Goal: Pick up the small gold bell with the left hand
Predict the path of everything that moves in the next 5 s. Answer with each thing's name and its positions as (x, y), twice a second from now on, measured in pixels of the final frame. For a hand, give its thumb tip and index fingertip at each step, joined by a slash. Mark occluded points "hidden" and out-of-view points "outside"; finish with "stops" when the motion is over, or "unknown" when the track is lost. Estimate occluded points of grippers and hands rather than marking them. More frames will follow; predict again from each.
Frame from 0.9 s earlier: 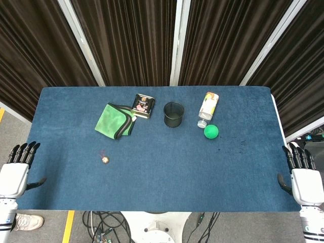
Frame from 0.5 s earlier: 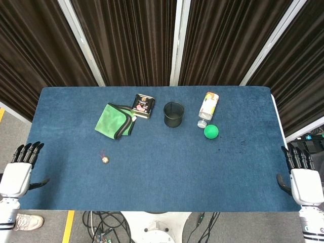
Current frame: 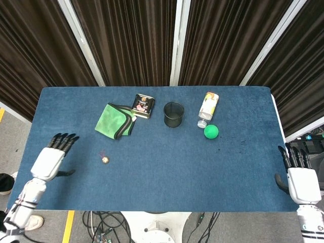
left robot hand: (75, 171)/(79, 137) (98, 165)/(105, 142) (101, 162)/(105, 149) (103, 161)/(105, 152) (105, 161)/(107, 154) (106, 161)/(107, 156) (104, 159)/(105, 155) (103, 159)/(104, 155) (104, 159)/(105, 156) (105, 158)/(105, 155) (106, 156)/(106, 152)

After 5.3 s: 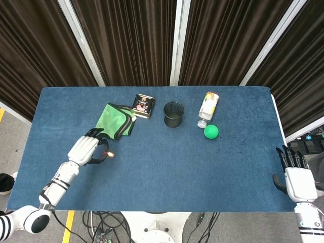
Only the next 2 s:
small gold bell with red string: (110, 154) (102, 153) (108, 157) stops
left robot hand: (106, 154)/(107, 151) (100, 153)/(100, 150) (107, 158)/(107, 155) (107, 160)/(108, 156) (103, 161)/(107, 141)

